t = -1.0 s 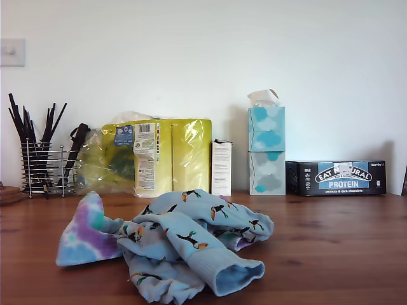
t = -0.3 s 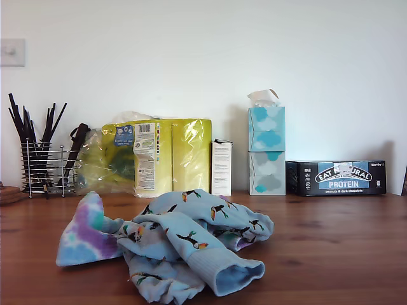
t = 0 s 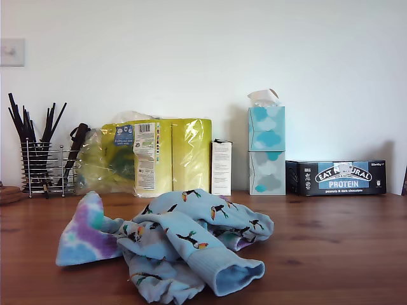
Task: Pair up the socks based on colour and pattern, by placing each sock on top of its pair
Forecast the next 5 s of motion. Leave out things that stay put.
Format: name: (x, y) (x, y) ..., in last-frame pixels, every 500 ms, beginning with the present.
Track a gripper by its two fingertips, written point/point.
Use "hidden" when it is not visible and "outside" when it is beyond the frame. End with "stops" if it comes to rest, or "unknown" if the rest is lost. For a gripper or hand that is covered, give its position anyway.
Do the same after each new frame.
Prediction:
light blue toucan sock: (182, 255) (182, 255) (182, 255) (182, 255) (192, 238) (223, 195) (284, 148) (315, 139) (331, 216) (303, 243) (314, 254)
light blue toucan sock: (206, 217) (206, 217) (206, 217) (206, 217) (210, 215) (220, 214) (226, 219) stops
purple and turquoise tie-dye sock: (226, 234) (226, 234) (226, 234) hidden hidden (226, 222) (245, 220) stops
left black gripper: outside (67, 130)/(74, 125) (78, 134)/(83, 128) (78, 134)/(83, 128) (78, 134)/(83, 128) (78, 134)/(84, 128) (82, 131)/(88, 126) (85, 128)/(91, 123) stops
right black gripper: outside (320, 128)/(308, 118) (234, 205)/(226, 198) (222, 254)/(215, 248) (224, 236)/(219, 231) (252, 127)/(248, 124) (290, 65)/(286, 62) (321, 78)/(326, 75) (347, 178)/(354, 175) (294, 219)/(307, 212) (308, 224)/(327, 219)

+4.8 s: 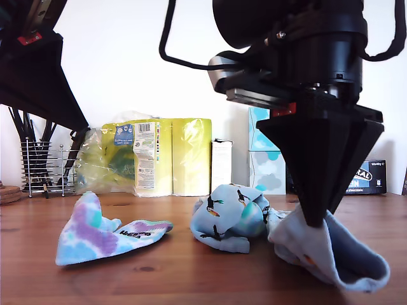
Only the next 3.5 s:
light blue toucan sock: (321, 248) (299, 267) stops
light blue toucan sock: (226, 219) (226, 219) (226, 219) (226, 219) (216, 227) (150, 238) (102, 243) (102, 243)
purple and turquoise tie-dye sock: (103, 236) (103, 236) (103, 236) (103, 236) (103, 236) (56, 244) (20, 249) (20, 249)
purple and turquoise tie-dye sock: (245, 220) (245, 220) (245, 220) (245, 220) (239, 225) (179, 236) (134, 244) (134, 244)
left black gripper: (82, 132)/(88, 126) (95, 123)/(102, 117) (155, 157)/(165, 152) (203, 185)/(213, 180) (204, 214)/(214, 210) (145, 233)/(154, 229) (113, 201)/(123, 198) (123, 184)/(144, 177)
right black gripper: (314, 227)/(326, 220) (293, 217)/(329, 218) (333, 114)/(339, 112) (355, 61)/(346, 58) (355, 58)/(345, 55) (345, 55)/(335, 51) (338, 56)/(328, 52) (330, 65)/(320, 61)

